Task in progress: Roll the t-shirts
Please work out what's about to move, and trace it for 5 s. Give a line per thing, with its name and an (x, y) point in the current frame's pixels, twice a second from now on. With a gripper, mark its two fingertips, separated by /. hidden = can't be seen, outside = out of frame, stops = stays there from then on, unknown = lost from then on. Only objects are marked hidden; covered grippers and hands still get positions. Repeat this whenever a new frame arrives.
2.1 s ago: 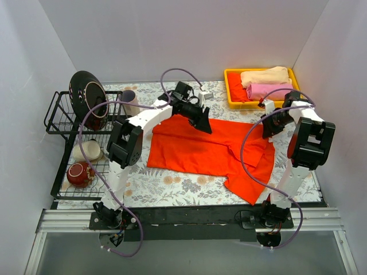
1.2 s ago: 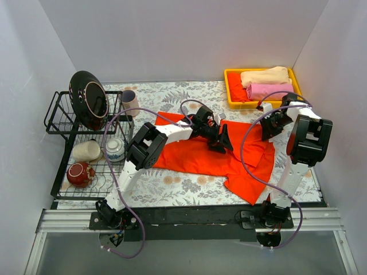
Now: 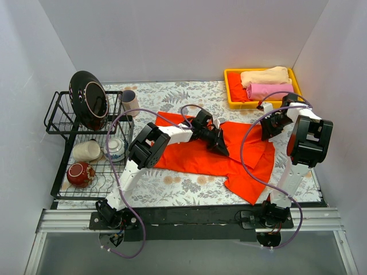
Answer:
orange t-shirt: (217, 151) (217, 151) (217, 151) (217, 151) (216, 149) (214, 144) (212, 139) stops
robot's left gripper: (229, 156)/(229, 155) (227, 157)/(228, 157) (224, 158)/(228, 157) (195, 116)/(197, 116) (174, 120)/(175, 120) (170, 115)/(171, 116) (166, 114)/(169, 115) (171, 120)/(176, 125) (171, 137)/(176, 144) (168, 140)/(173, 147) (167, 142)/(172, 149)
robot's right gripper: (262, 139)/(264, 138) (262, 135)/(264, 134) (265, 131)/(267, 130) (268, 124)/(271, 123) (268, 131)/(269, 129) (263, 121)/(265, 119) (259, 115)/(261, 113) (260, 134)/(264, 125) (260, 184)/(257, 174) (258, 187)/(254, 178) (257, 185)/(256, 182)

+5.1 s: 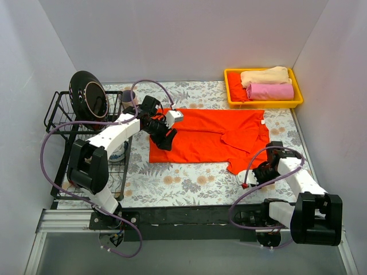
orange t-shirt: (212, 139) (210, 137) (209, 136) (209, 137) (208, 137) (208, 134) (208, 131) (208, 128) (208, 127) stops
robot's left gripper: (166, 143)/(171, 150) (159, 155)/(160, 164) (154, 158)/(155, 165) (152, 160)/(152, 163) (152, 163)/(152, 164) (155, 147)/(155, 148) (154, 137)/(155, 138) (154, 129)/(154, 130) (153, 124)/(153, 125) (149, 123)/(151, 125) (153, 118)/(156, 121)
robot's right gripper: (257, 182)/(257, 182) (254, 157)/(254, 157) (252, 156)/(252, 156) (252, 155)/(252, 155) (257, 155)/(257, 155) (262, 139)/(262, 139) (263, 126)/(263, 126) (262, 112)/(262, 112) (261, 109)/(261, 109) (254, 108)/(255, 107) (255, 121)/(260, 116)

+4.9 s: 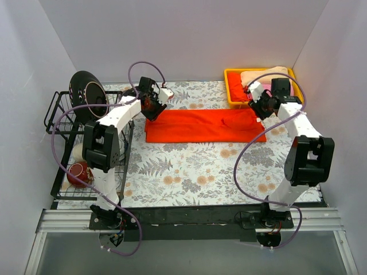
orange t-shirt: (205, 125) (202, 131) (198, 137) (185, 139) (171, 140) (181, 141) (191, 143) stops
robot's left gripper: (152, 116)/(156, 120) (154, 136)/(155, 137) (147, 160)/(147, 161) (141, 170)/(142, 172) (142, 172)/(142, 173) (157, 177)/(158, 178) (204, 182)/(204, 183) (200, 145)/(204, 157) (172, 157)/(177, 165) (166, 168)/(169, 177) (168, 170)/(165, 180)
robot's right gripper: (256, 114)/(261, 109) (252, 132)/(254, 129) (241, 131)/(242, 128) (208, 115)/(209, 112) (213, 113)/(215, 109) (208, 112)/(209, 109) (203, 98)/(204, 95) (225, 86)/(231, 78) (221, 164)/(224, 156) (218, 180)/(218, 171) (219, 181)/(215, 173)

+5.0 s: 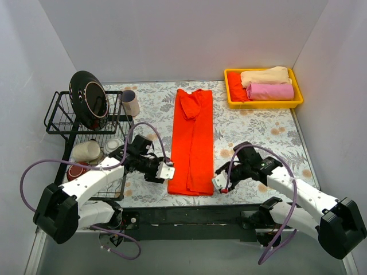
robot's left gripper: (168, 170)/(165, 180) (173, 178)/(168, 186) (170, 184)/(166, 191) (171, 188)/(167, 194) (170, 193)/(169, 194) (173, 182)/(172, 183) (173, 184)/(172, 185) (174, 190)/(174, 191) (175, 182)/(175, 182) (177, 179)/(176, 180) (177, 173)/(177, 173)
robot's right gripper: (219, 181)/(215, 173) (213, 185)/(208, 179) (215, 191)/(209, 186) (212, 194)/(207, 190) (208, 193)/(208, 193) (209, 188)/(209, 188) (209, 187)/(209, 187) (210, 191)/(210, 191) (209, 184)/(209, 184) (213, 182)/(213, 182) (213, 176)/(213, 176)

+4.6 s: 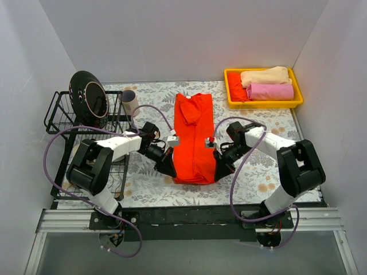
robot's left gripper: (176, 176)/(176, 176) (178, 169)/(178, 170) (180, 163)/(180, 164) (179, 159)/(179, 159) (176, 143)/(179, 148) (182, 169)/(180, 178) (180, 176)/(178, 184) (179, 178)/(179, 179) (182, 170)/(182, 170) (182, 166)/(183, 166) (180, 163)/(180, 163)
robot's right gripper: (214, 179)/(214, 179) (212, 173)/(212, 173) (213, 168)/(213, 168) (211, 166)/(211, 166) (216, 152)/(216, 139) (210, 172)/(209, 162) (213, 174)/(212, 162) (216, 180)/(213, 166) (210, 182)/(208, 167) (203, 184)/(203, 165) (200, 180)/(201, 165)

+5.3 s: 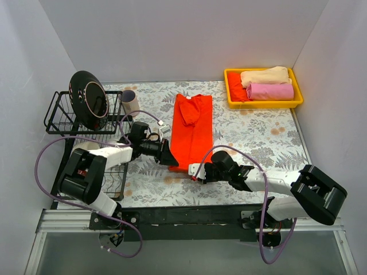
robot's left gripper: (178, 163)/(179, 164) (176, 163)/(177, 177) (180, 168)/(179, 180) (180, 168)/(179, 169) (177, 168)/(177, 169) (179, 163)/(179, 163) (177, 160)/(177, 160) (174, 155)/(175, 156) (179, 154)/(180, 163) (181, 156)/(181, 167) (181, 161)/(181, 162)
robot's right gripper: (200, 173)/(201, 169) (199, 172)/(199, 171) (199, 174)/(199, 173) (200, 164)/(200, 163) (206, 167)/(206, 166) (208, 164)/(208, 164) (206, 158)/(206, 157) (204, 157)/(204, 157) (203, 155)/(203, 155) stops

